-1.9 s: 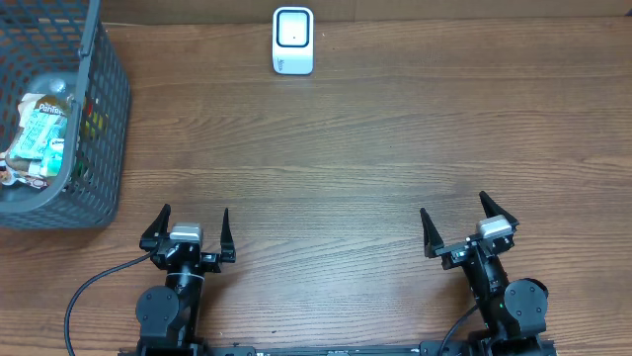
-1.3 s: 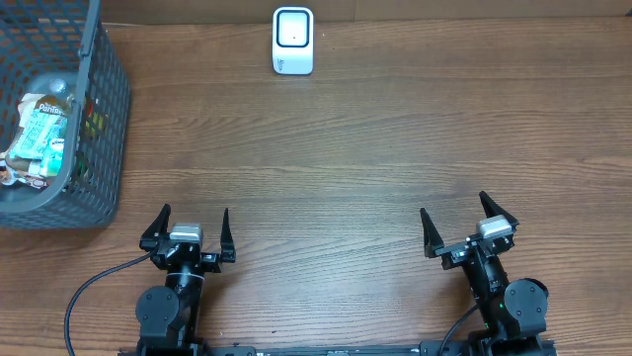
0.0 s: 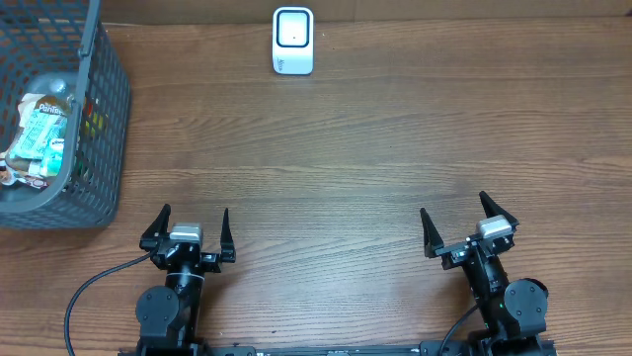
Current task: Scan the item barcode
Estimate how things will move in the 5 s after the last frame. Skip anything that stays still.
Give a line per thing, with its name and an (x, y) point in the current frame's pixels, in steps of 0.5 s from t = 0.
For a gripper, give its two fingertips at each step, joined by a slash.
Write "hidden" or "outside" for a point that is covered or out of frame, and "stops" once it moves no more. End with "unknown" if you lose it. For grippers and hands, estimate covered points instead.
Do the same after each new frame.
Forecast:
robot's left gripper: (170, 207)/(224, 210) (170, 207)/(224, 210) (170, 207)/(224, 210) (167, 207)/(221, 209) (129, 205)/(198, 209) (82, 153)/(169, 160) (103, 73)/(182, 82) (15, 49)/(95, 38) outside/(34, 58) (18, 95)/(62, 86) (57, 109)/(90, 107)

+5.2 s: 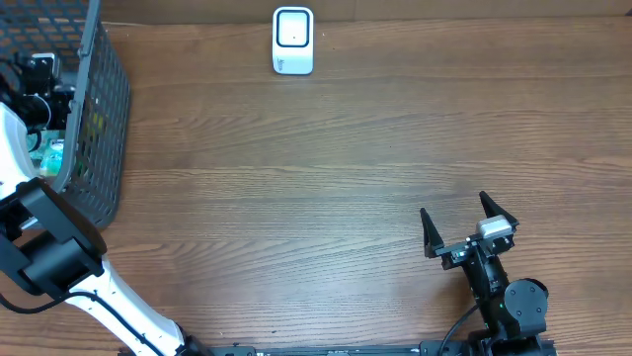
yellow bottle with silver cap: (81, 109) (81, 109) (75, 105) (53, 75) (30, 45) (65, 30) (180, 68) (259, 123) (308, 146) (338, 161) (355, 159)
robot's left gripper: (65, 108)/(89, 107) (62, 103)/(98, 102) (55, 88)/(99, 87) (70, 87)/(81, 86) (19, 36)/(33, 36) outside (157, 46)/(172, 44) (242, 91)/(256, 88) (298, 119)/(310, 116) (344, 128)/(352, 135) (367, 130)/(376, 139)

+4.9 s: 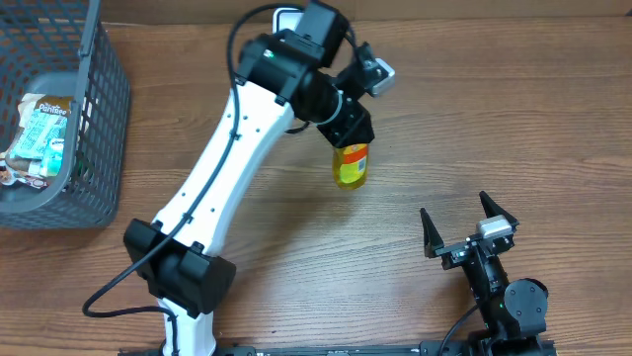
yellow bottle with silver cap: (350, 158) (374, 163) (367, 142) (368, 146) stops
robot's left gripper: (361, 128)/(369, 137) (383, 136)/(392, 144) (365, 114)/(377, 117) (364, 121)/(376, 121) (346, 125)/(387, 127) (340, 73)/(388, 83) (79, 52)/(147, 27) outside outside/(7, 134) outside/(41, 127) (58, 172)/(98, 150)

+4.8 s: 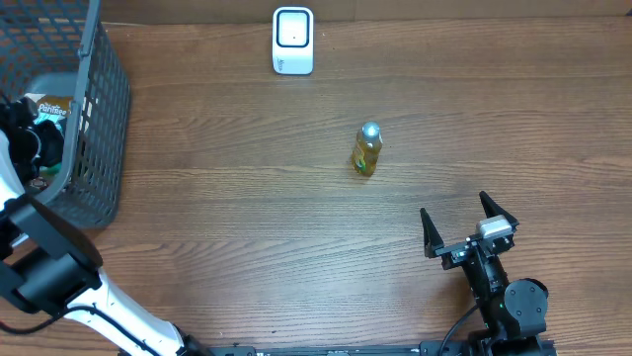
jar with green lid: (77, 169) hidden hidden hidden (232, 132) (250, 148) (280, 174) (305, 196) stops
small teal tissue pack: (54, 157) hidden hidden hidden (278, 317) (300, 319) (337, 321) (366, 322) stops
robot's left gripper: (46, 171)/(89, 147) (64, 170)/(92, 156) (39, 153)/(68, 137) outside/(20, 37) (158, 110)/(193, 93) (272, 154)/(306, 148) (287, 186)/(317, 182) (289, 189)/(319, 186) (287, 191)/(325, 187) (284, 179)/(328, 181) (320, 213)/(348, 246)

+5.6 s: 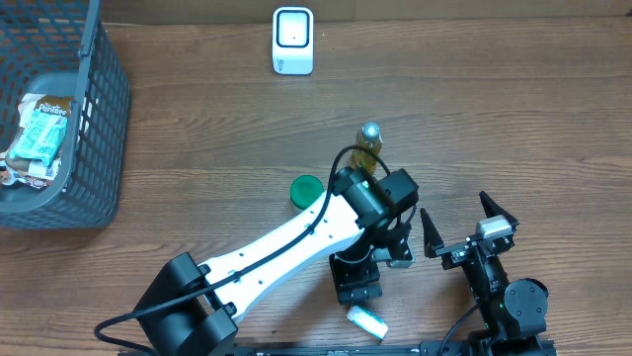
small teal tissue pack: (366, 322) (366, 322) (366, 322) (366, 322) (372, 316) (364, 270) hidden (312, 245) stops
robot's left gripper: (342, 260)/(355, 303) (347, 283)/(359, 323) (351, 288)/(360, 324) (355, 296)/(363, 332) (358, 308)/(360, 316) (351, 283)/(351, 284) (311, 218)/(317, 220) (300, 221)/(323, 229) (185, 81)/(249, 84) outside/(55, 60) outside/(34, 124)

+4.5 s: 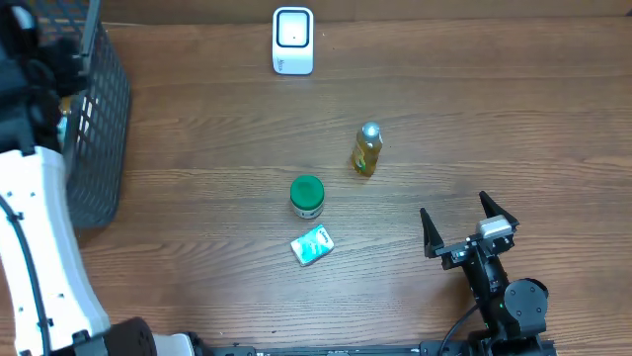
long light teal packet: (39, 135) (39, 135) (39, 135) (39, 135) (43, 131) (44, 126) (18, 76) (74, 64) (183, 109) (245, 150) (250, 166)
brown and white snack pouch: (38, 139) (38, 139) (38, 139) (38, 139) (39, 139) (41, 138) (49, 135) hidden hidden (52, 133) (52, 133)
robot's left gripper: outside/(55, 60) outside/(34, 124) (10, 151)/(64, 151) (15, 136)/(67, 138) (28, 142)/(77, 142) (40, 141)/(60, 140) (3, 87)/(27, 84) (62, 72)/(89, 69) (206, 134)/(224, 135) (232, 173)/(249, 173) (237, 181)/(256, 181)

